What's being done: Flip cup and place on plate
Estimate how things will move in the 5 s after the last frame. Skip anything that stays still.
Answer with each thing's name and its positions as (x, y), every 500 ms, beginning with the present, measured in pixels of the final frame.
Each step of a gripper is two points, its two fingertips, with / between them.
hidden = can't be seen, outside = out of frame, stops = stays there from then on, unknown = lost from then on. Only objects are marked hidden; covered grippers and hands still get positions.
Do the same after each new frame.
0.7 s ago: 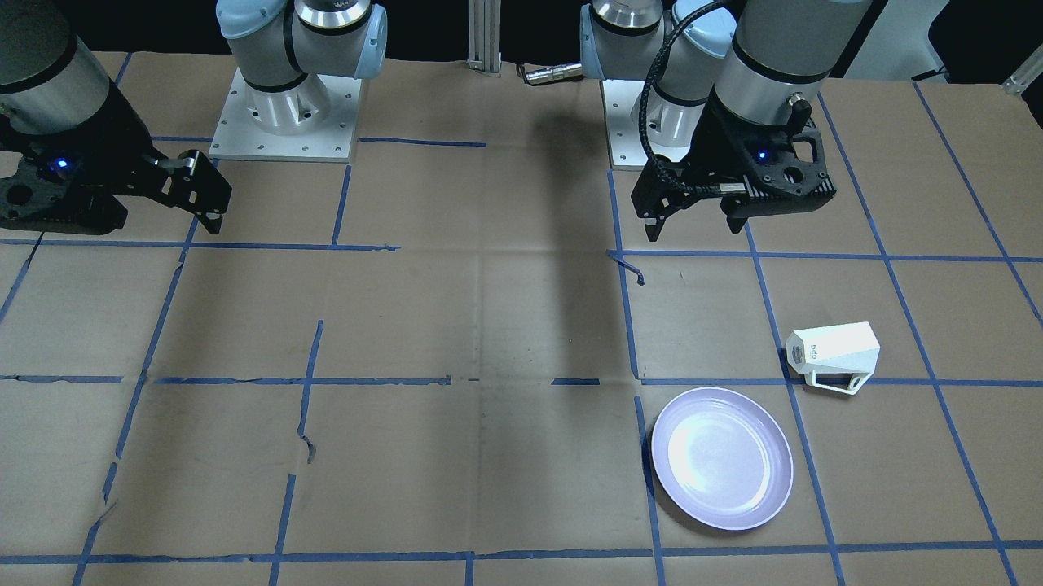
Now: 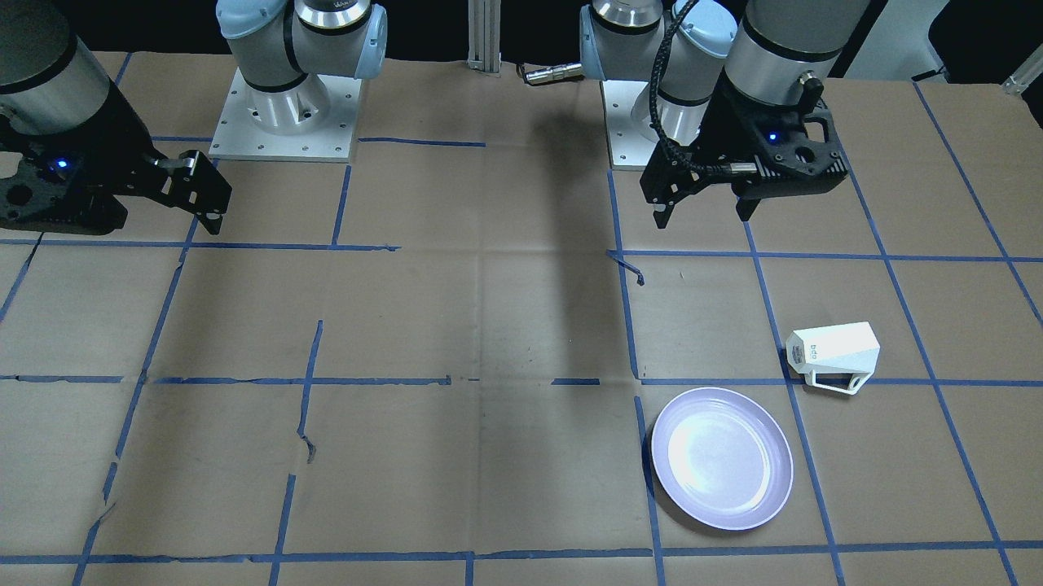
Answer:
white angular cup with handle: (834, 353) (834, 353) (834, 353) (834, 353) (834, 353) (834, 353) (834, 353) (857, 338) (882, 322) (906, 304) (927, 281)
robot's left gripper: (737, 217)/(662, 224) (863, 245)/(789, 248) (1024, 256)/(957, 248) (1027, 269)/(975, 254) (952, 317)/(937, 295) (885, 345)/(890, 316) (852, 352)/(866, 323) (845, 350)/(858, 329) (858, 331)/(859, 329) (930, 278)/(931, 277) (948, 248)/(949, 247)

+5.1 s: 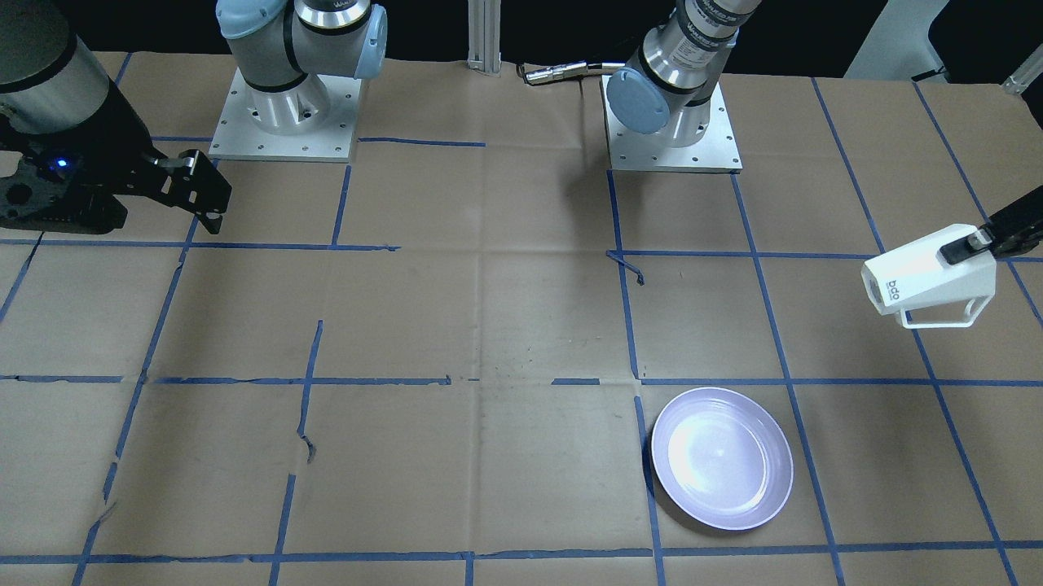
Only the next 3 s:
white angular cup with handle: (931, 277) (855, 334) (779, 392) (747, 432) (744, 437) stops
robot's left gripper: (942, 259)/(943, 258) (863, 346)/(862, 345) (754, 372)/(751, 371) (720, 410)/(717, 410) (710, 434)/(707, 433) (732, 428)/(693, 425) (768, 334)/(694, 331)

